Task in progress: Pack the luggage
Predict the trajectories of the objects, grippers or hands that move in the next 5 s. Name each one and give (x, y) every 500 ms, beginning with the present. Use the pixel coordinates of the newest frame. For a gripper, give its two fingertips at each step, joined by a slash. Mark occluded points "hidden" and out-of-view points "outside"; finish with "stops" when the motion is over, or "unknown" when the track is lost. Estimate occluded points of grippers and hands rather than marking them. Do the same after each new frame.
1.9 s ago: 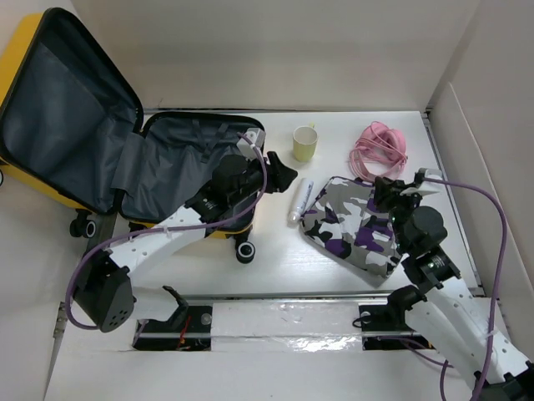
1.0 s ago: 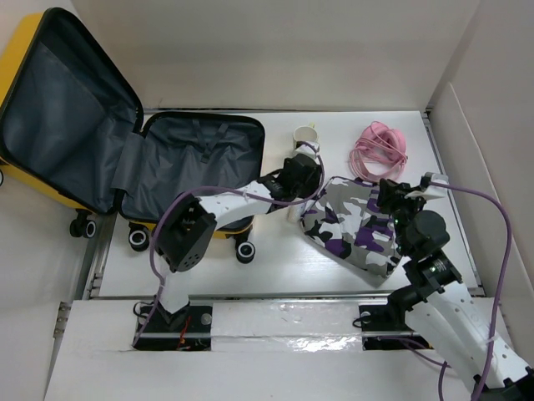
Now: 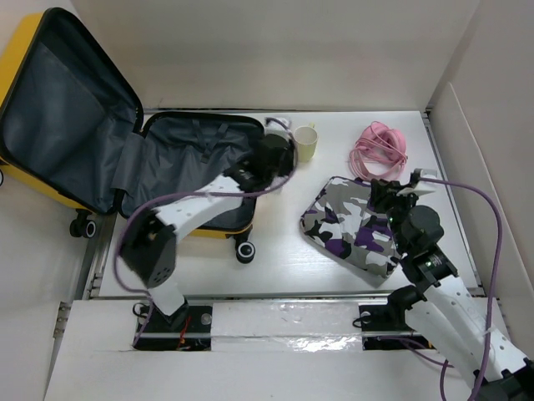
white bottle: (278, 173) (232, 180) (238, 185) stops
pink headphones: (378, 151) (378, 151) (378, 151) (378, 151) (378, 151) (377, 150) (376, 150) (375, 149) (375, 140) (266, 123) (184, 190)
robot's left gripper: (278, 159)/(288, 160) (219, 157)/(238, 150) (301, 181)/(301, 181) (301, 219)/(306, 220) (299, 220)/(306, 225) (277, 222)/(284, 228) (268, 217)/(275, 221) (267, 217)/(274, 221) (253, 214)/(260, 217) (219, 208)/(225, 210) (211, 209)/(217, 211)
robot's right gripper: (373, 178)/(381, 178) (366, 179)/(373, 179) (372, 179)/(372, 179) (376, 180)/(382, 181) (398, 154)/(415, 161) (396, 148)/(405, 153) (390, 162)/(407, 168) (390, 166)/(399, 169) (396, 155)/(396, 156) (294, 123)/(295, 123) (195, 166)/(209, 158)

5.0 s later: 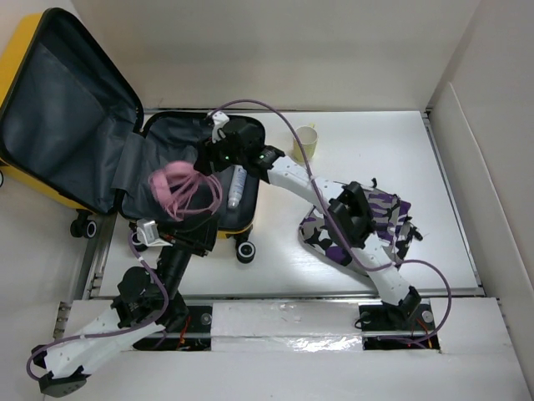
pink headphones: (184, 190) (172, 190) stops
pale yellow mug: (305, 143) (305, 143) (305, 143) (310, 152) (247, 159) (218, 170) (221, 182) stops
purple camouflage garment: (358, 230) (358, 230) (358, 230) (358, 230) (358, 230) (358, 230) (358, 230) (358, 230) (358, 229) (351, 220) (345, 211)
robot's left gripper: (211, 209)/(217, 211) (209, 209)/(216, 211) (213, 209)/(221, 211) (213, 209)/(221, 211) (213, 209)/(221, 210) (207, 210)/(213, 210) (208, 210)/(214, 210) (273, 215)/(278, 217) (295, 220)/(313, 226) (307, 208)/(308, 208) (287, 155)/(301, 155)
robot's right gripper: (195, 166)/(209, 158) (278, 115)/(281, 114) (307, 140)/(322, 137) (316, 151)/(319, 151) (237, 134)/(241, 132) (230, 161)/(235, 158) (226, 160)/(245, 148) (334, 150)/(336, 150) (365, 162)/(372, 161) (352, 171)/(358, 170) (348, 173)/(355, 171)

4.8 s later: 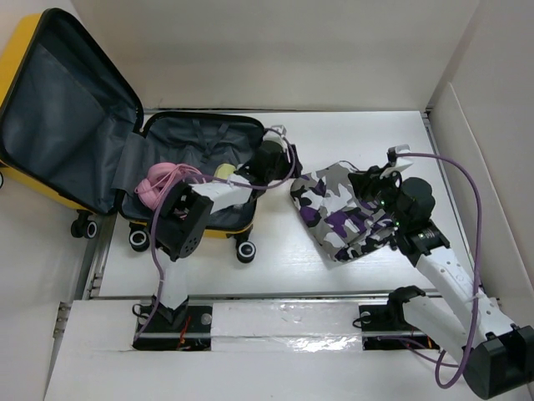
purple camouflage garment: (345, 211) (345, 211) (345, 211) (325, 197) (292, 174) (259, 151) (228, 150) (197, 154) stops
robot's left gripper: (287, 168)/(300, 167) (303, 197)/(303, 197) (297, 222)/(317, 220) (314, 209)/(324, 208) (315, 198)/(316, 198) (254, 136)/(254, 136) (170, 159)/(171, 158) (154, 161)/(163, 154) (81, 165)/(81, 165) (50, 207)/(58, 189) (48, 187)/(48, 187)

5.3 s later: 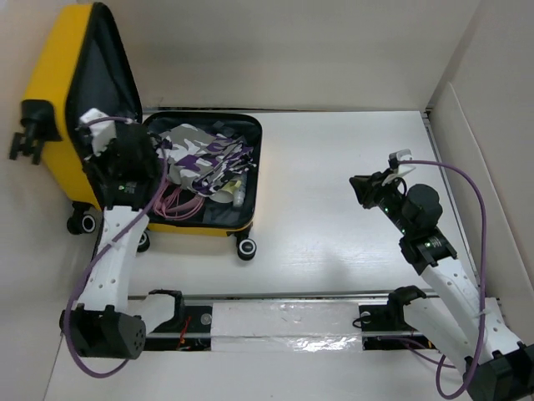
yellow suitcase: (135, 139) (167, 147) (190, 169) (190, 169) (190, 169) (194, 169) (238, 177) (258, 183) (275, 187) (306, 190) (313, 190)
robot's left gripper: (87, 166)/(87, 166) (157, 158)/(182, 159) (245, 178)/(254, 187) (169, 100)/(169, 100) (94, 135)/(94, 135) (119, 160)/(119, 160) (166, 162)/(166, 162) (193, 185)/(193, 185) (198, 186)/(198, 186) (240, 219)/(240, 219) (234, 227)/(236, 227)
robot's right gripper: (350, 177)/(354, 176) (350, 177)/(354, 176) (351, 176)/(355, 175) (347, 178)/(347, 178) (342, 178)/(342, 178) (340, 179)/(340, 179) (359, 177)/(359, 177) (361, 182)/(361, 182) (340, 139)/(340, 139) (271, 118)/(271, 118) (387, 120)/(410, 127)

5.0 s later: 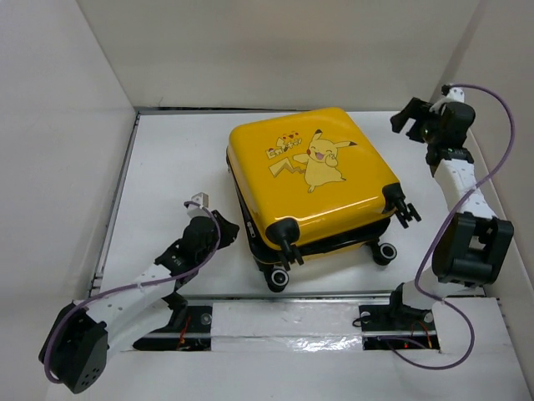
yellow suitcase: (313, 190) (308, 190) (278, 191) (281, 185) (283, 182) (283, 182) (282, 181) (277, 178) (272, 174) (264, 172) (260, 174)
robot's left gripper: (233, 226)/(235, 226) (242, 238)/(242, 238) (240, 254)/(240, 254) (241, 245)/(243, 245) (214, 216)/(224, 211) (172, 141)/(178, 130) (201, 139)/(208, 128) (213, 167)/(218, 157) (197, 200)/(203, 192) (217, 239)/(224, 235) (218, 239)/(224, 235)
robot's right gripper: (389, 117)/(413, 124) (331, 128)/(345, 129) (274, 116)/(288, 113) (291, 106)/(312, 94) (360, 191)/(360, 191) (362, 203)/(362, 203) (361, 205)/(361, 205) (350, 198)/(350, 198) (330, 147)/(330, 147) (290, 117)/(303, 114) (271, 97)/(291, 85)

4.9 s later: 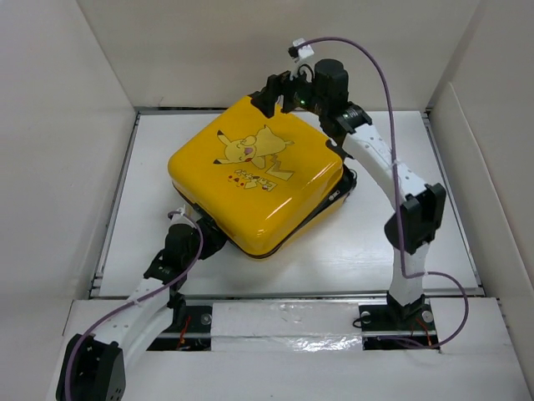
yellow suitcase: (259, 174) (262, 173) (273, 171) (278, 170) (280, 168) (281, 165) (288, 160) (295, 156) stops
robot's left gripper: (218, 239)/(224, 235) (217, 233)/(221, 231) (239, 234)/(243, 233) (248, 229)/(253, 229) (244, 220)/(250, 220) (245, 212)/(250, 212) (246, 210)/(251, 209) (251, 190)/(257, 190) (239, 184)/(250, 182) (168, 149)/(176, 137) (195, 120)/(204, 110)
robot's right gripper: (255, 98)/(277, 86) (346, 177)/(346, 177) (359, 173)/(359, 173) (341, 209)/(341, 209) (315, 239)/(324, 232) (312, 233)/(322, 226) (311, 229)/(311, 229) (301, 243)/(301, 243) (269, 234)/(269, 234) (284, 244)/(284, 244) (299, 246)/(299, 246)

